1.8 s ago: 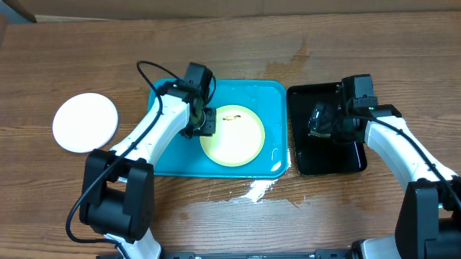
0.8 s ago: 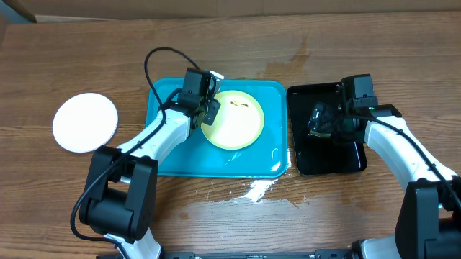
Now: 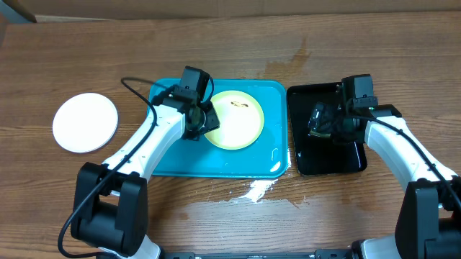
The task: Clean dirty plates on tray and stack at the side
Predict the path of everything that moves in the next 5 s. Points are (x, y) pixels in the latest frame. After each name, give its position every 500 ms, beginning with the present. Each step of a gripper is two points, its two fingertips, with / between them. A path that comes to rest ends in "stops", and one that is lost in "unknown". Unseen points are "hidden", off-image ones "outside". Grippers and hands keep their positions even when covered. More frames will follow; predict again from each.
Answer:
yellow plate: (233, 120) (233, 120) (233, 120) (234, 120) (236, 123) (239, 126) (241, 126) (245, 124) stops
robot's left gripper: (201, 129)/(214, 123) (221, 144)/(229, 136) (227, 150)/(232, 144) (219, 154)/(225, 147) (217, 152)/(220, 147) (213, 146)/(213, 146) (188, 137)/(203, 132) (201, 139)/(220, 132) (213, 142)/(231, 137) (217, 143)/(230, 138) (216, 139)/(221, 138)
robot's right gripper: (312, 119)/(343, 128) (312, 119)/(343, 128) (312, 119)/(343, 128) (312, 119)/(343, 128) (312, 119)/(343, 128) (312, 119)/(343, 128) (312, 119)/(343, 128) (312, 119)/(343, 128) (311, 119)/(342, 128) (311, 115)/(342, 123) (309, 126)/(328, 130)

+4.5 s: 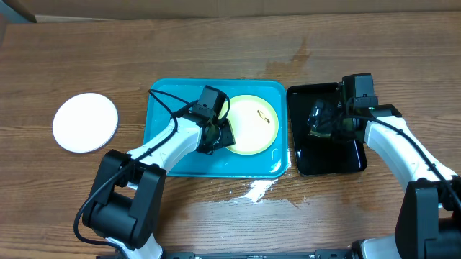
yellow plate: (247, 124) (247, 124) (240, 127) (238, 127) (237, 127) (237, 127) (237, 127) (235, 130) (235, 136) (233, 135) (227, 130)
robot's left gripper: (217, 143)/(231, 138) (217, 140)/(222, 138) (203, 137)/(210, 136) (200, 136)/(210, 135) (199, 137)/(209, 136) (199, 137)/(209, 137) (200, 137)/(207, 137) (200, 138)/(207, 138) (203, 137)/(204, 137) (202, 137)/(203, 137) (193, 128)/(193, 128)
robot's right gripper: (311, 115)/(342, 124) (309, 126)/(330, 130) (318, 130)/(321, 131) (308, 117)/(329, 121) (310, 109)/(324, 111) (310, 117)/(328, 119) (314, 118)/(323, 119) (311, 122)/(328, 124) (312, 123)/(324, 124) (320, 121)/(321, 121) (322, 119)/(323, 119)

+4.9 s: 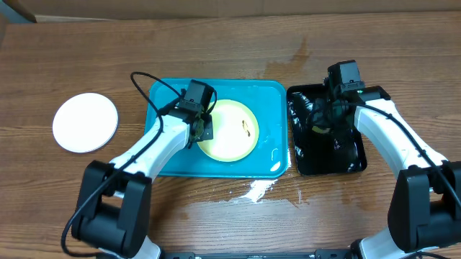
green and yellow sponge: (321, 118) (315, 117) (302, 115) (268, 117) (251, 124) (243, 128) (241, 131) stops
robot's right gripper: (322, 119)/(323, 119) (323, 120)/(324, 121) (299, 113)/(300, 113) (257, 122)/(258, 122) (247, 128)/(247, 128) (240, 130)/(256, 127) (242, 133)/(256, 129) (247, 139)/(248, 139) (246, 140)/(253, 138) (251, 140)/(251, 140) (249, 136)/(249, 136)

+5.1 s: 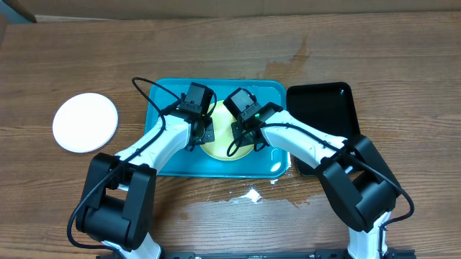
yellow plate: (228, 130) (228, 130) (228, 128) (228, 127) (228, 127) (228, 127) (230, 132) (228, 133) (226, 134) (226, 122) (225, 99)
green and yellow sponge: (241, 132) (239, 130) (237, 127) (235, 124) (232, 120) (229, 114) (243, 80) (270, 91) (299, 111) (314, 121) (315, 120)
robot's left gripper: (198, 135)/(198, 135) (198, 135)/(198, 135) (198, 135)/(198, 135) (198, 135)/(198, 135) (198, 135)/(198, 135) (198, 135)/(198, 135) (198, 137)/(198, 137) (199, 136)/(199, 136) (197, 138)/(197, 138) (195, 115)/(195, 115) (194, 91)/(194, 91)
robot's right gripper: (249, 134)/(249, 134) (247, 130)/(248, 130) (247, 126)/(247, 126) (244, 119)/(244, 119) (240, 114)/(240, 113) (235, 106)/(235, 106) (246, 82)/(246, 82) (325, 88)/(325, 88) (328, 117)/(336, 119) (313, 123)/(346, 130) (313, 121)/(346, 129)

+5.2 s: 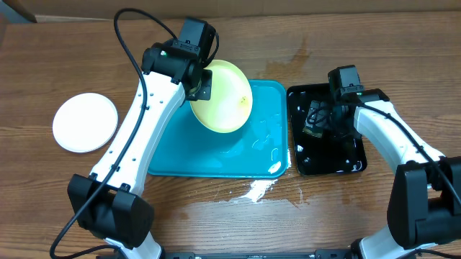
yellow plate: (220, 96) (230, 88) (237, 83) (240, 87) (246, 90) (251, 90) (246, 92) (235, 93) (233, 92) (233, 92) (226, 95)
robot's left gripper: (190, 89)/(190, 89) (212, 76)/(212, 76) (226, 74)/(226, 74) (231, 76)/(231, 76) (239, 82)/(239, 82) (240, 82)/(241, 82) (233, 84)/(233, 84) (217, 84)/(217, 84) (218, 80)/(218, 80) (226, 87)/(226, 87) (219, 91)/(219, 91)

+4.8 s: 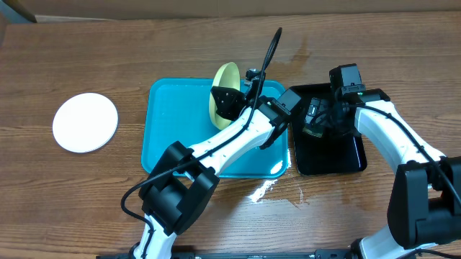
yellow plate: (225, 96) (227, 94) (227, 92) (220, 91) (168, 94) (110, 110) (89, 125) (86, 123) (84, 121) stops
robot's left gripper: (213, 90)/(213, 90) (222, 89)/(222, 89) (222, 86)/(222, 87) (200, 80)/(201, 80) (124, 98)/(124, 98) (75, 132)/(75, 131) (61, 155)/(69, 141) (72, 133)/(78, 124) (126, 119)/(136, 112) (160, 108)/(191, 101) (160, 108)/(191, 101)

